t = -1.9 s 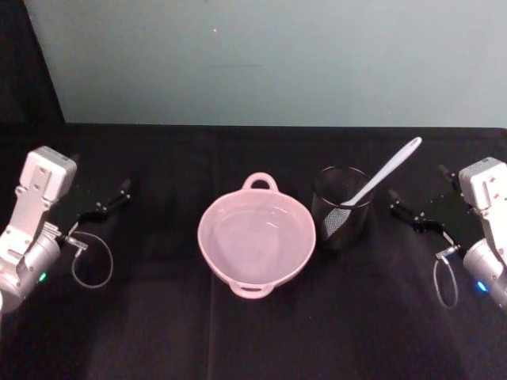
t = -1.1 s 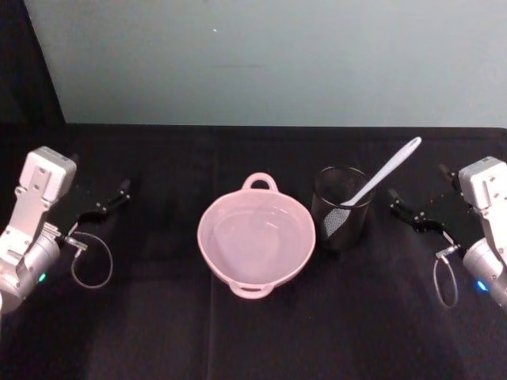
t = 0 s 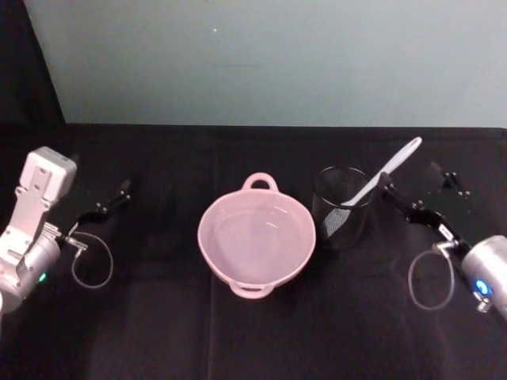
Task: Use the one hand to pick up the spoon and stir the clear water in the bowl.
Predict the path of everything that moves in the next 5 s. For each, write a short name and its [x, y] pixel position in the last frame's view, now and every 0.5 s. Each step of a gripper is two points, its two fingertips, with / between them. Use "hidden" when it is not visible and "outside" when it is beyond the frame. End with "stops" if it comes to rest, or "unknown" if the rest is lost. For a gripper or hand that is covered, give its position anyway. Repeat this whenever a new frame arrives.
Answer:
white spatula spoon: [368, 189] [368, 189] [368, 189] [368, 189] [367, 189] [367, 186] [368, 166] [372, 133] [319, 127] [292, 156] [279, 199]
robot's right gripper: [381, 178]/[427, 168] [378, 149]/[419, 156] [375, 142]/[415, 150] [380, 143]/[409, 148] [391, 146]/[401, 147] [394, 146]/[400, 147] [390, 118]/[397, 118] [379, 81]/[386, 77] [333, 57]/[339, 52] [269, 115]/[275, 110] [276, 161]/[281, 156]

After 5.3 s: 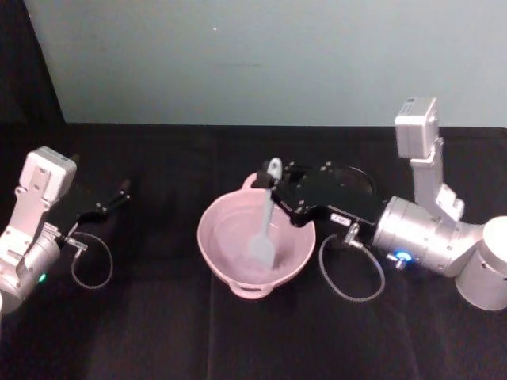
white spatula spoon: [266, 216] [247, 197] [255, 186] [263, 196] [246, 207] [246, 185] [264, 196] [251, 212] [250, 200] [266, 185] [263, 207]
robot's right gripper: [259, 177]/[264, 171] [232, 164]/[237, 158] [247, 141]/[252, 135] [259, 166]/[264, 160] [232, 175]/[237, 169] [235, 146]/[240, 141] [263, 151]/[268, 145] [239, 183]/[244, 177] [232, 154]/[238, 149] [262, 145]/[268, 140] [251, 172]/[256, 166]

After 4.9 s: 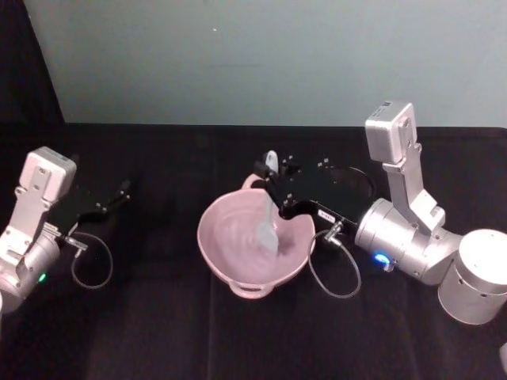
white spatula spoon: [269, 206] [239, 211] [254, 183] [270, 186] [260, 205] [245, 197] [264, 181] [267, 201] [241, 202] [239, 204] [243, 206]
robot's right gripper: [256, 169]/[262, 163] [229, 171]/[235, 165] [244, 139]/[251, 135] [270, 149]/[276, 144] [248, 166]/[254, 161] [229, 153]/[234, 149] [257, 139]/[263, 134] [255, 167]/[260, 162] [227, 167]/[233, 162] [244, 142]/[250, 137] [268, 149]/[275, 144]

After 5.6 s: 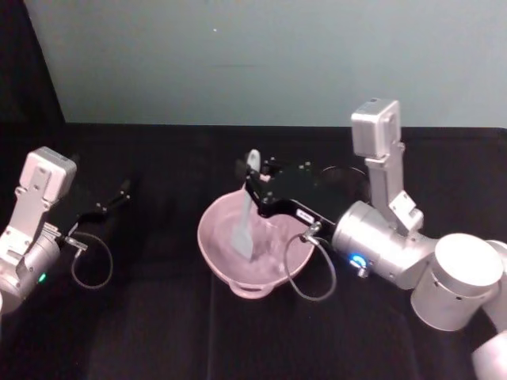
white spatula spoon: [247, 208] [260, 199] [273, 190] [277, 185] [274, 183] [272, 181] [279, 193] [269, 194] [262, 189] [282, 174] [314, 156]
robot's right gripper: [238, 167]/[244, 162] [231, 150]/[237, 145] [267, 140]/[273, 136] [268, 162]/[275, 158] [235, 167]/[241, 163] [256, 137]/[263, 134] [274, 152]/[280, 148] [254, 163]/[261, 160] [260, 146]/[267, 143] [285, 128]/[293, 125] [331, 103]/[338, 102]

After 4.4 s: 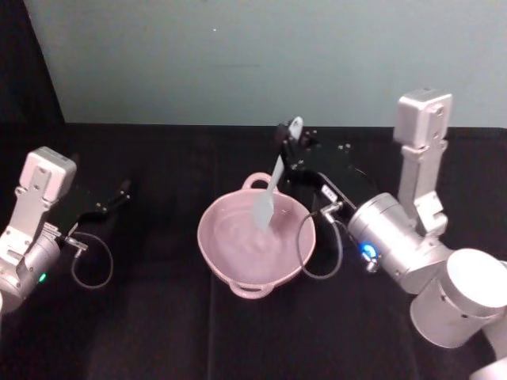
white spatula spoon: [276, 177] [307, 161] [348, 140] [372, 137] [379, 146] [372, 163] [368, 173] [366, 179] [363, 184] stops
robot's right gripper: [280, 130]/[287, 128] [321, 108]/[328, 107] [370, 82]/[378, 83] [414, 81]/[421, 83] [410, 98]/[416, 100] [401, 119]/[407, 121] [397, 129]/[403, 131] [394, 136]/[399, 138] [390, 142]/[396, 144] [390, 141]/[396, 143] [380, 136]/[402, 145]

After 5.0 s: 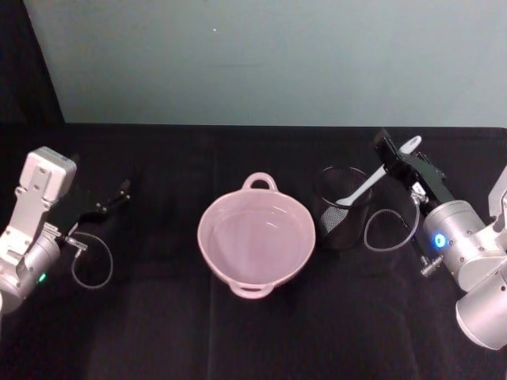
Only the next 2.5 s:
robot's right gripper: [380, 136]/[402, 145] [373, 134]/[413, 149] [385, 140]/[431, 149] [425, 163]/[480, 161] [450, 178]/outside [441, 187]/[496, 183]

